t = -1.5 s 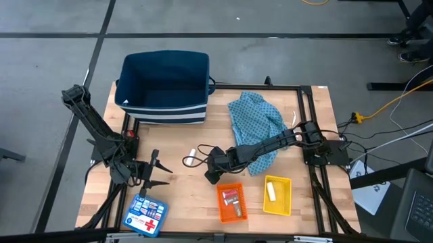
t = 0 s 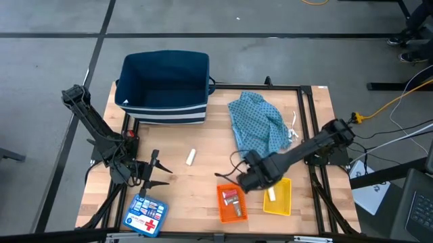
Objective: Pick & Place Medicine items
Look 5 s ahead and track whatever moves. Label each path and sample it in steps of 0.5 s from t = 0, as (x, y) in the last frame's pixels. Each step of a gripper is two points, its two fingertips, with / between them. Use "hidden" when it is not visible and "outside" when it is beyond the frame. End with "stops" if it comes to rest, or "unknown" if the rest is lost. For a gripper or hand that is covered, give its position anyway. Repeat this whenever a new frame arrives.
robot's right gripper: (254, 171)/(256, 169) (263, 177)/(266, 176) (271, 182)/(274, 181) (277, 191)/(280, 190) (276, 194)/(279, 193) (277, 196)/(279, 195) (276, 195)/(279, 195) (273, 195)/(283, 192) (269, 190)/(279, 188) (247, 172)/(255, 167) (216, 157)/(221, 148)

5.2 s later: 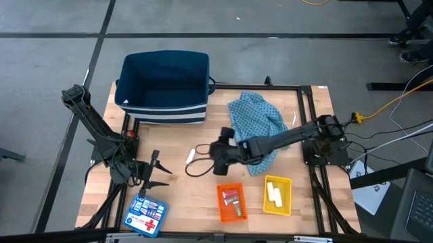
white gauze roll: (191, 157) (191, 157) (191, 157) hidden hidden hidden hidden hidden hidden (278, 174) (278, 176)
robot's right gripper: (211, 153)/(213, 143) (206, 153)/(205, 144) (199, 156)/(197, 147) (192, 159)/(189, 151) (193, 159)/(191, 154) (197, 153)/(196, 150) (210, 145)/(210, 141) (241, 158)/(242, 155) (248, 175)/(249, 171) (277, 167)/(279, 165) (275, 185)/(277, 183)

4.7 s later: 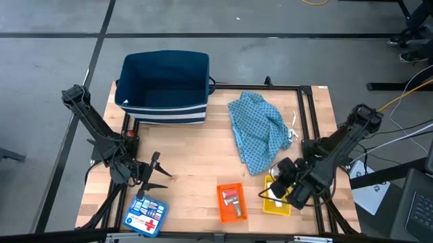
white gauze roll: (278, 174) (278, 178) (278, 182) (278, 185) stops
blue patterned hospital gown: (258, 131) (258, 131) (258, 131) (258, 131) (258, 131) (258, 131) (258, 131) (258, 131) (258, 128) (258, 124) (258, 120)
robot's right gripper: (275, 177)/(278, 175) (279, 189)/(282, 187) (279, 190)/(283, 187) (277, 190)/(283, 185) (282, 185)/(289, 181) (265, 183)/(270, 177) (250, 169)/(254, 160) (254, 170)/(256, 162) (254, 153)/(256, 145) (257, 139)/(259, 131) (257, 131)/(260, 122)

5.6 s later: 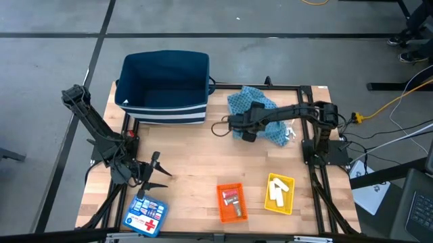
blue patterned hospital gown: (258, 117) (258, 117) (254, 120) (248, 122) (246, 118) (251, 100) (250, 85) (227, 76) (208, 76) (202, 89) (203, 99)
robot's right gripper: (251, 125)/(255, 115) (252, 130)/(256, 121) (250, 131)/(250, 130) (240, 136)/(240, 136) (239, 119)/(239, 119) (246, 92)/(246, 92) (251, 66)/(251, 65) (223, 46)/(223, 46) (182, 40)/(182, 40) (180, 65)/(181, 64) (179, 60)/(185, 48)

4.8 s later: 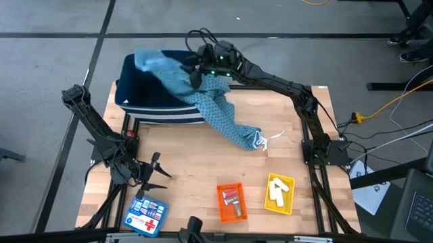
blue patterned hospital gown: (202, 96) (206, 103) (206, 104) (206, 104) (206, 104) (206, 104) (206, 104) (206, 104) (206, 98) (206, 83) (188, 78)
robot's right gripper: (180, 66)/(185, 58) (189, 61)/(195, 47) (222, 110)/(228, 96) (227, 133)/(232, 120) (231, 138)/(238, 127) (229, 136)/(236, 126) (227, 137)/(234, 128) (229, 130)/(230, 129) (237, 104)/(237, 104) (231, 57)/(231, 57) (171, 49)/(171, 49)

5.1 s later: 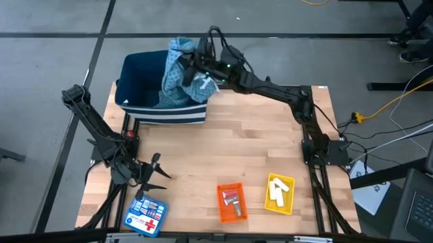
blue patterned hospital gown: (184, 77) (183, 82) (183, 86) (177, 91) (172, 91) stops
robot's left gripper: (171, 179)/(167, 189) (171, 179)/(167, 188) (171, 179)/(167, 188) (171, 178)/(167, 188) (171, 178)/(167, 188) (170, 175)/(167, 185) (159, 178)/(154, 188) (158, 181)/(150, 191) (175, 153)/(169, 163) (181, 134)/(178, 144) (178, 122)/(177, 131)
robot's right gripper: (171, 48)/(171, 48) (168, 53)/(168, 53) (165, 72)/(167, 67) (167, 79)/(174, 71) (167, 72)/(172, 63) (178, 103)/(177, 84) (202, 146)/(195, 125) (199, 144)/(195, 124) (216, 121)/(219, 104) (245, 117)/(249, 103) (263, 119)/(268, 105)

